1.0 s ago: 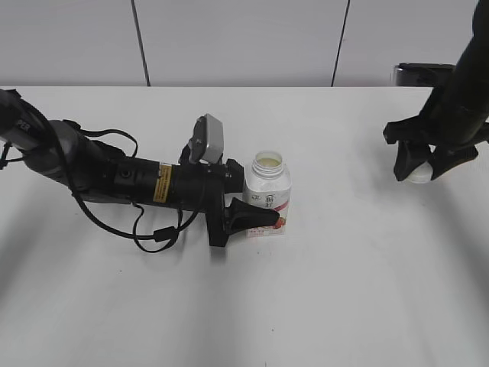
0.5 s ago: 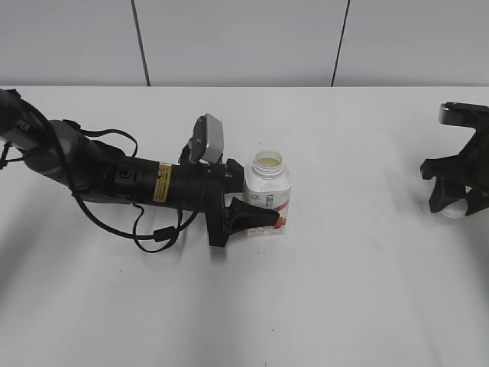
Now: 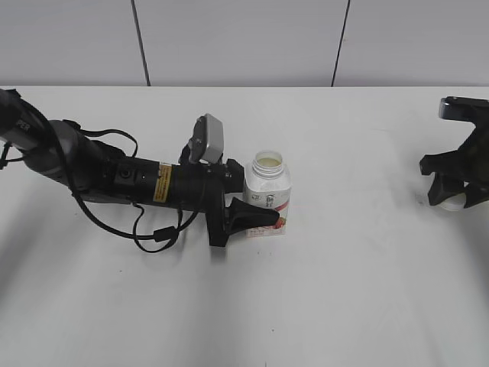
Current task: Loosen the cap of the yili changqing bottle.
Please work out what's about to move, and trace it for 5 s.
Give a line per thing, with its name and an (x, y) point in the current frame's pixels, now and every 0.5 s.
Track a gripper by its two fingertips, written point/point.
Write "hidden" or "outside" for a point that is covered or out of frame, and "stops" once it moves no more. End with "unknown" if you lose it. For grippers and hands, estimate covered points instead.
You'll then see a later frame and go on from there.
white bottle cap: (450, 200) (448, 205) (446, 210) (445, 212) stops
robot's left gripper: (274, 196)/(278, 218) (274, 196)/(278, 218) (274, 196)/(278, 218) (274, 196)/(278, 218) (274, 196)/(278, 218) (274, 184)/(281, 213) (277, 154)/(284, 184) (265, 110)/(278, 134) (159, 53)/(187, 79) (62, 96)/(104, 108) (71, 112)/(116, 116)
robot's right gripper: (436, 202)/(463, 203) (435, 206)/(461, 207) (433, 212)/(459, 214) (428, 212)/(464, 214) (427, 210)/(465, 212) (427, 208)/(465, 210) (428, 201)/(466, 204) (437, 162)/(477, 164) (441, 142)/(482, 145) (444, 150)/(485, 153) (456, 149)/outside

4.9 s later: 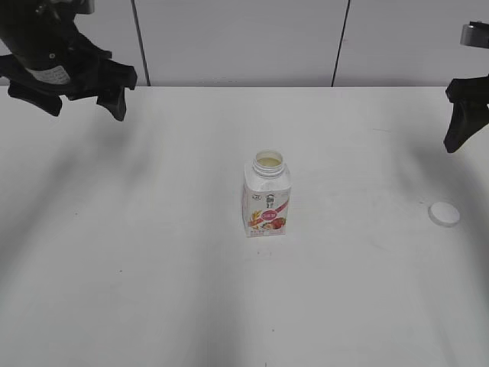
robot's left gripper: (71, 102)/(116, 106) (42, 133)/(84, 137) outside/(22, 170) outside outside outside stops
robot's right gripper: (452, 149)/outside (486, 121)/outside outside outside outside stops

